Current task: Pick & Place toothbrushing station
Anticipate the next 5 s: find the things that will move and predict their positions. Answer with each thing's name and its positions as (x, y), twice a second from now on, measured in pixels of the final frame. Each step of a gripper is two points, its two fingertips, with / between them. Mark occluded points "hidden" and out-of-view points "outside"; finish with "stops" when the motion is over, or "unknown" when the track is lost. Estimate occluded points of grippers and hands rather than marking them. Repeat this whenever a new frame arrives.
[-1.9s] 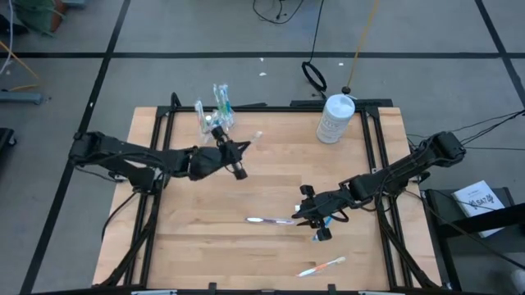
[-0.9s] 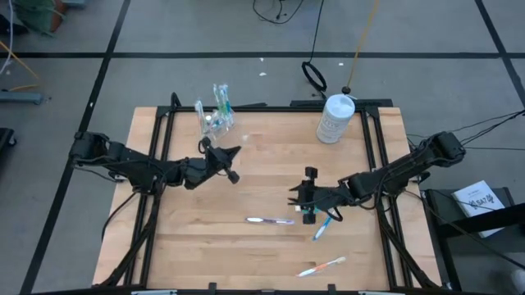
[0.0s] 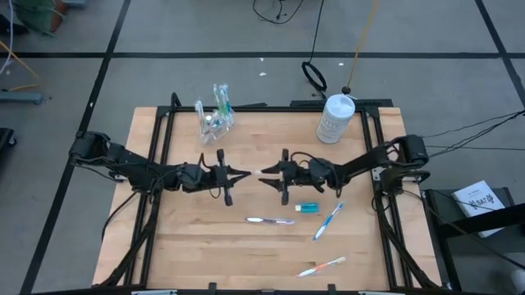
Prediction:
pale pink toothbrush: (249, 174) (248, 174) (248, 174) (247, 167) (244, 149) (240, 133) (234, 121) (228, 110) (226, 107) stops
robot's left gripper: (251, 173)/(251, 173) (251, 174)/(251, 174) (251, 174)/(251, 174) (249, 169)/(251, 175) (235, 145)/(240, 157) (221, 133)/(228, 144) (212, 125)/(220, 134) (212, 125)/(220, 134) (212, 125)/(220, 134) (212, 125)/(220, 135) (216, 128)/(224, 138)
robot's right gripper: (259, 179)/(259, 172) (251, 173)/(252, 167) (252, 171)/(252, 169) (252, 169)/(252, 169) (252, 151)/(252, 151) (235, 117)/(236, 116) (229, 99)/(229, 98) (233, 107)/(234, 106) (233, 107)/(233, 106) (232, 109)/(233, 108) (230, 112)/(234, 107)

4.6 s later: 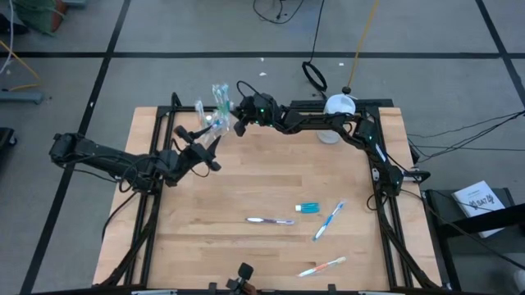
purple and white toothbrush: (270, 220) (270, 220) (270, 220) (270, 220) (270, 220) (270, 220) (270, 221) (270, 221) hidden (253, 170) (238, 146)
robot's left gripper: (212, 126)/(221, 135) (216, 128)/(224, 138) (224, 137)/(231, 147) (233, 156)/(237, 167) (254, 179)/(255, 190) (289, 206)/(288, 218) (284, 214)/(284, 225) (280, 220)/(279, 226) (274, 217)/(274, 219) (262, 179)/(262, 179) (244, 141)/(244, 142)
robot's right gripper: (231, 111)/(233, 109) (231, 112)/(235, 106) (249, 121)/(253, 114) (278, 149)/(281, 141) (305, 181)/(307, 172) (301, 175)/(303, 167) stops

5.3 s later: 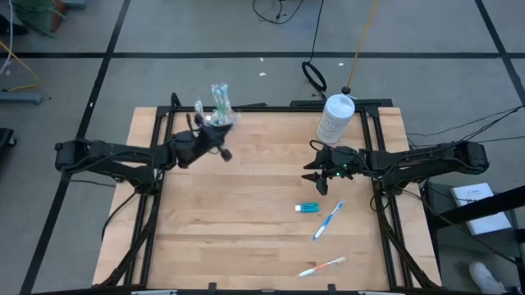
purple and white toothbrush: (226, 125) (206, 114) (199, 110) (201, 109) (204, 113) (210, 121) stops
robot's left gripper: (234, 125)/(234, 125) (203, 115)/(203, 115) (198, 107)/(198, 107) (203, 104)/(203, 105) (205, 112)/(206, 112) (208, 122)/(209, 123) (206, 126)/(208, 127) (202, 126)/(211, 131) (200, 119)/(210, 125) (202, 113)/(213, 119) (203, 112)/(213, 119)
robot's right gripper: (302, 176)/(303, 168) (302, 176)/(303, 168) (302, 176)/(303, 168) (302, 176)/(303, 168) (302, 176)/(303, 168) (302, 176)/(303, 168) (300, 171)/(302, 163) (298, 172)/(300, 164) (287, 185)/(285, 177) (282, 201)/(285, 193) (322, 224)/(330, 222)

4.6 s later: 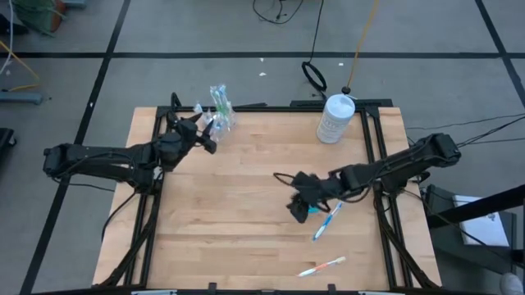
blue and white toothbrush: (328, 220) (325, 220) (323, 219) (322, 217) (322, 215) (315, 186) (283, 144) (248, 131) (231, 115) (231, 111) (231, 107)
small teal mouthwash bottle: (307, 208) (307, 208) (307, 208) (307, 208) (307, 208) (303, 207) (296, 205) stops
robot's left gripper: (203, 113)/(213, 119) (203, 112)/(213, 119) (204, 114)/(214, 122) (204, 114)/(214, 122) (204, 114)/(214, 122) (206, 115)/(216, 123) (209, 117)/(218, 125) (209, 115)/(219, 123) (186, 110)/(198, 117) stops
robot's right gripper: (287, 206)/(292, 199) (325, 224)/(334, 222) (324, 213)/(333, 212) (320, 202)/(328, 201) (320, 200)/(323, 198) (307, 179)/(307, 179) (294, 134)/(294, 134) (247, 123)/(247, 123) (235, 103)/(235, 103) (241, 85)/(241, 85) (235, 91)/(235, 91)

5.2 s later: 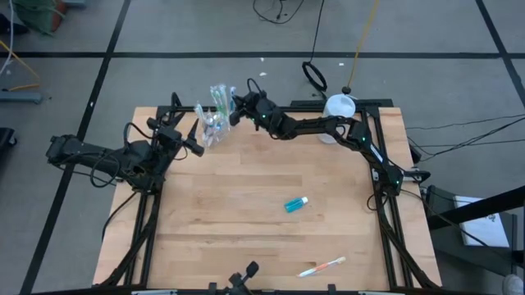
orange and white toothbrush: (322, 266) (322, 266) (322, 266) (322, 266) (322, 266) (322, 266) (322, 266) (322, 266) (322, 267) (322, 267) (300, 245)
robot's left gripper: (186, 111)/(198, 118) (186, 111)/(198, 118) (186, 112)/(198, 119) (190, 118)/(201, 126) (193, 127)/(204, 136) (206, 143)/(212, 155) (215, 153)/(220, 166) (218, 154)/(222, 166) (218, 154)/(222, 166) (218, 155)/(222, 166) (222, 157)/(226, 169)
robot's right gripper: (235, 96)/(235, 96) (230, 111)/(230, 111) (227, 113)/(231, 110) (232, 116)/(237, 110) (260, 153)/(264, 146) (281, 197)/(283, 188) (319, 238)/(320, 228) (329, 269)/(323, 260) (336, 272)/(331, 266) (329, 264)/(327, 263) (304, 237)/(304, 237)

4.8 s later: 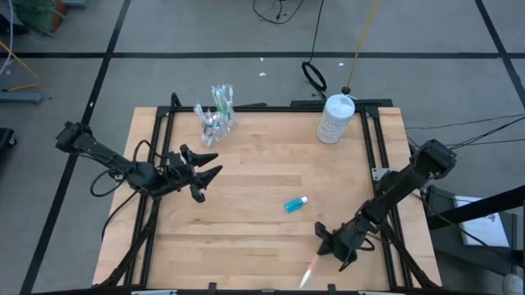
orange and white toothbrush: (313, 264) (281, 218) (273, 202) (274, 202) (275, 202) (275, 202) (254, 169) (225, 140) (211, 132) (203, 126) (204, 125)
robot's left gripper: (218, 155)/(222, 166) (243, 177)/(245, 187) (271, 187)/(273, 195) (277, 195)/(279, 204) (278, 199)/(278, 200) (279, 199)/(279, 199) (264, 170)/(264, 170) (226, 136)/(226, 136) (203, 127)/(203, 127) (196, 123)/(196, 123) (199, 122)/(199, 122)
robot's right gripper: (319, 256)/(319, 256) (287, 212)/(287, 212) (279, 197)/(279, 197) (280, 199)/(280, 199) (280, 199)/(280, 199) (279, 199)/(278, 198) (280, 194)/(278, 191) (280, 194)/(278, 191) (280, 195)/(278, 191) (278, 197)/(277, 193) (277, 199)/(276, 194)

